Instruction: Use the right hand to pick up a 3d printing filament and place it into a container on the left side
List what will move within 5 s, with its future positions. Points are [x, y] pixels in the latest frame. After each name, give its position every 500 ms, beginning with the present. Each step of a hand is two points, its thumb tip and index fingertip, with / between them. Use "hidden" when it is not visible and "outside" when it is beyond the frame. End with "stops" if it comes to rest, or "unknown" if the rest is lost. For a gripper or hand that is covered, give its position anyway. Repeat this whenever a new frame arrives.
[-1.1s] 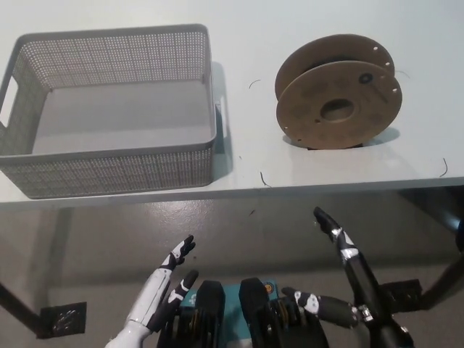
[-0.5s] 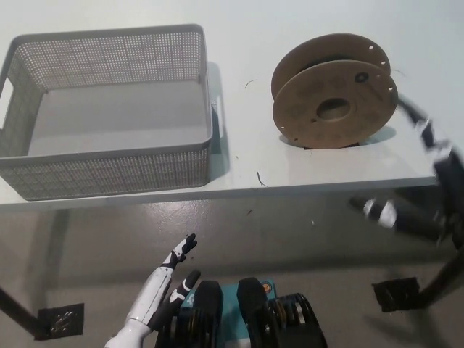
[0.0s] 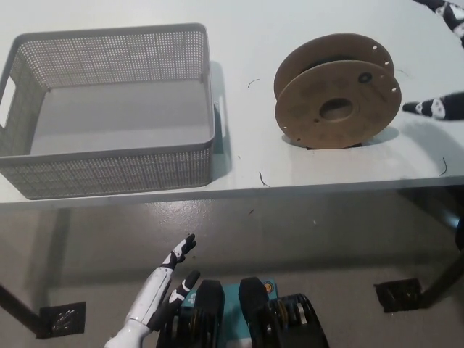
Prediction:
brown cardboard filament spool: [338, 91] [338, 91] [338, 91] [338, 91] [338, 91] [338, 91] [345, 91] [346, 88] [345, 84] [323, 80] [312, 48]
left robot hand: [197, 273]/[193, 236] [199, 276]/[194, 238] [201, 290]/[196, 254] [202, 289]/[199, 254] [204, 286]/[201, 250] [199, 283]/[195, 248] [198, 279]/[195, 243] [197, 277]/[194, 240] [197, 276]/[194, 240] [198, 278]/[195, 242] [197, 278]/[194, 243]
right robot hand: [405, 107]/[415, 0] [409, 85]/[423, 1] [377, 53]/[388, 0] [365, 13]/[359, 0] [348, 41]/[330, 0] [326, 89]/[303, 39] [334, 90]/[316, 37] [334, 87]/[337, 29] [336, 74]/[351, 24] [334, 59]/[363, 40] [340, 29]/[344, 47]

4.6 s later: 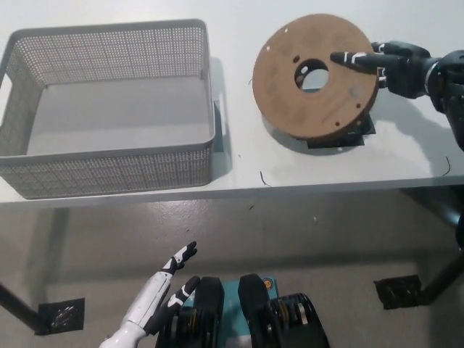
brown cardboard filament spool: [315, 78] [311, 37] [268, 4] [198, 27] [128, 57] [125, 62] [132, 80] [137, 92] [138, 91] [140, 92] [142, 92]
left robot hand: [197, 278]/[194, 243] [197, 278]/[194, 244] [197, 278]/[195, 243] [199, 276]/[197, 240] [201, 273]/[199, 237] [203, 274]/[201, 237] [207, 271]/[205, 234] [209, 271]/[208, 234] [208, 276]/[207, 239] [207, 280]/[205, 244] [205, 283]/[204, 249]
right robot hand: [332, 57]/[359, 47] [343, 19]/[339, 47] [298, 2]/[296, 9] [211, 13]/[222, 7] [124, 29]/[147, 10] [112, 53]/[132, 4] [119, 81]/[131, 20] [119, 89]/[126, 25] [136, 45]/[148, 3] [233, 0]/[246, 0] [292, 38]/[316, 21]

